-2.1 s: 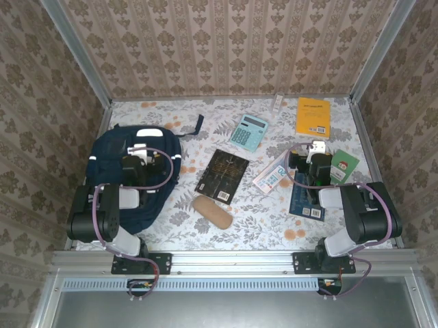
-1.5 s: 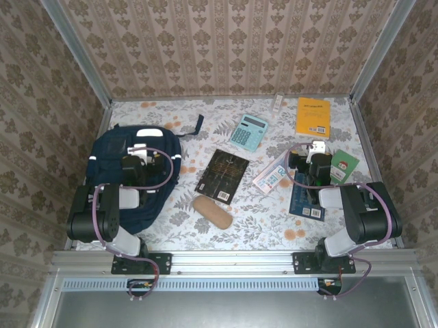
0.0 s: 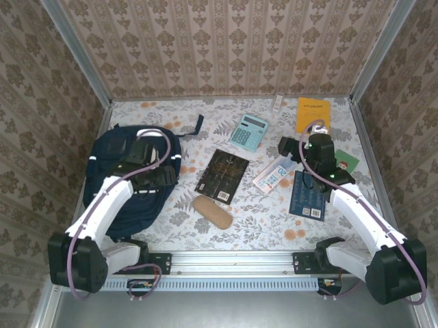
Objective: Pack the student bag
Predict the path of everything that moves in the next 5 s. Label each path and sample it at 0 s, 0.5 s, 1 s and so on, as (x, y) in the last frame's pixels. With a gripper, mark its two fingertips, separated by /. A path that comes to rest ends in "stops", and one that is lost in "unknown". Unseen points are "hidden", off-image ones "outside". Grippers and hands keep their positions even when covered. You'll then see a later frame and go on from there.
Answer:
navy blue backpack: (131, 176) (146, 175) (160, 174) (174, 172) (185, 168) (191, 166) (190, 164) (189, 163) (185, 159) (182, 155) (182, 155)
black book: (222, 176) (225, 176) (229, 176) (233, 176) (239, 177) (243, 177) stops
tan glasses case: (212, 212) (215, 213) (217, 214) (220, 215) (223, 217) stops
robot's left gripper: (132, 144)/(156, 147) (155, 133)/(172, 137) (169, 133)/(171, 133) (216, 126)/(216, 126) (219, 113)/(228, 116) (181, 123)/(193, 126) (158, 159)/(172, 157) (154, 175)/(165, 170) (122, 169)/(130, 165) (126, 146)/(136, 144) (187, 140)/(194, 143)
robot's right gripper: (285, 139)/(308, 145) (267, 146)/(291, 149) (272, 147)/(297, 150) (274, 149)/(298, 152) (261, 158)/(285, 158) (241, 168)/(263, 165) (231, 162)/(253, 160) (226, 160)/(248, 157) (225, 160)/(247, 158) (228, 161)/(251, 157) (231, 159)/(254, 156)

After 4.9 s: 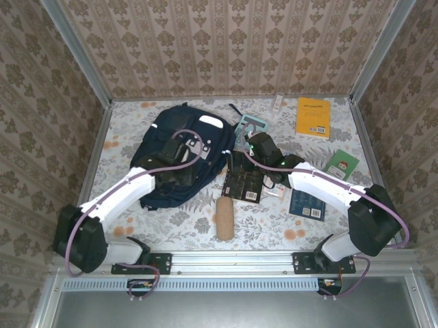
robot's left gripper: (177, 140)/(185, 142) (198, 147)/(205, 152) (201, 154)/(203, 155) (192, 133)/(192, 133) (185, 124)/(185, 124) (186, 121)/(189, 123) (201, 143)/(209, 151) (205, 154)/(205, 154) (195, 134)/(195, 134) (186, 127)/(186, 127) (186, 125)/(186, 125)
robot's right gripper: (231, 159)/(253, 156) (236, 157)/(259, 156) (237, 157)/(260, 157) (235, 157)/(245, 157) (219, 162)/(226, 161) (214, 162)/(222, 161) (232, 159)/(242, 159) (234, 159)/(244, 160) (231, 155)/(239, 155) (216, 160)/(222, 160) (211, 162)/(218, 162)

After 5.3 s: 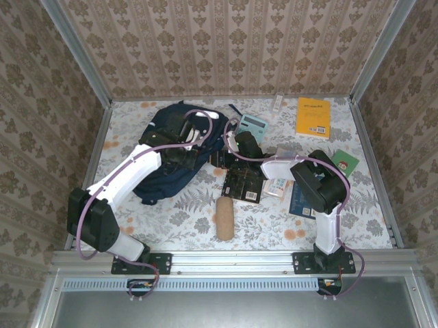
navy blue backpack: (182, 150) (183, 150) (185, 150) (186, 150) (186, 155) (185, 165) (188, 155) (190, 145) (192, 143) (193, 143) (197, 143)
robot's left gripper: (186, 125)/(186, 125) (188, 124)/(188, 124) (192, 122)/(192, 122) (199, 123)/(199, 123) (205, 115)/(205, 115) (200, 99)/(200, 99) (147, 113)/(157, 112) (149, 153)/(161, 151) (176, 111)/(189, 113) (213, 115)/(217, 116) (215, 119)/(217, 119)
robot's right gripper: (210, 158)/(213, 159) (213, 159)/(213, 159) (204, 171)/(204, 171) (200, 178)/(200, 178) (189, 180)/(189, 180) (176, 203)/(176, 203) (192, 189)/(192, 189) (213, 168)/(214, 168) (223, 172)/(223, 172) (219, 176)/(219, 176) (201, 187)/(201, 187)

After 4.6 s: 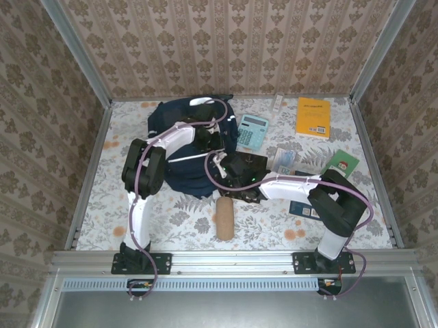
robot's left gripper: (213, 117)/(217, 118) (215, 119)/(218, 119) (207, 117)/(216, 118) (178, 127)/(189, 127) (174, 144)/(189, 147) (177, 143)/(190, 147) (180, 145)/(193, 150) (175, 151)/(189, 154) (175, 151)/(189, 154) (174, 150)/(187, 153) (170, 141)/(183, 144)
robot's right gripper: (215, 179)/(215, 179) (198, 187)/(198, 187) (188, 195)/(198, 187) (213, 176)/(225, 172) (215, 172)/(227, 168) (214, 172)/(226, 169) (213, 172)/(225, 169) (209, 174)/(220, 173) (209, 170)/(221, 175) (211, 169)/(213, 170) (213, 160)/(213, 160)

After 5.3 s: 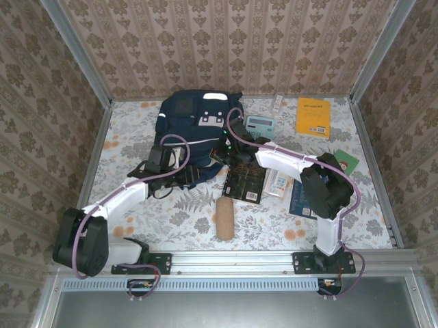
navy blue backpack: (196, 135) (196, 135) (196, 135) (196, 135) (196, 135) (196, 135) (195, 137) (191, 142) (190, 148) (192, 150) (187, 149)
robot's left gripper: (176, 140)/(188, 143) (180, 137)/(190, 139) (190, 136)/(197, 139) (192, 135)/(199, 137) (192, 135)/(197, 137) (187, 136)/(187, 136) (158, 135)/(158, 135) (130, 145)/(130, 145) (153, 150)/(153, 150) (165, 151)/(165, 151) (166, 154)/(166, 154)
robot's right gripper: (211, 155)/(211, 155) (210, 155)/(210, 155) (211, 154)/(211, 154) (211, 154)/(211, 154) (211, 154)/(211, 154) (211, 153)/(211, 153) (216, 152)/(216, 152) (234, 143)/(234, 143) (227, 139)/(234, 144) (216, 167)/(225, 173) (209, 161)/(217, 166)

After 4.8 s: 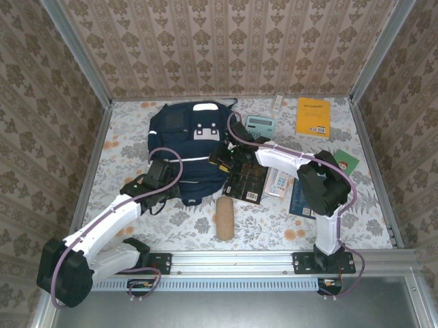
navy blue backpack: (191, 150) (181, 149) (173, 147) (172, 146) (172, 146) (173, 145) (178, 144) (185, 145) stops
robot's left gripper: (165, 154)/(165, 154) (168, 156)/(168, 156) (186, 155)/(186, 155) (189, 153)/(189, 153) (192, 155)/(192, 155) (184, 151)/(184, 151) (159, 150)/(159, 150) (127, 162)/(127, 162) (137, 154)/(144, 153) (158, 153)/(174, 154) (167, 152)/(177, 152)
robot's right gripper: (211, 161)/(219, 166) (206, 157)/(215, 161) (210, 139)/(219, 144) (216, 159)/(224, 164) (210, 160)/(215, 163) (211, 153)/(211, 153) (211, 149)/(211, 150) (224, 144)/(224, 144) stops

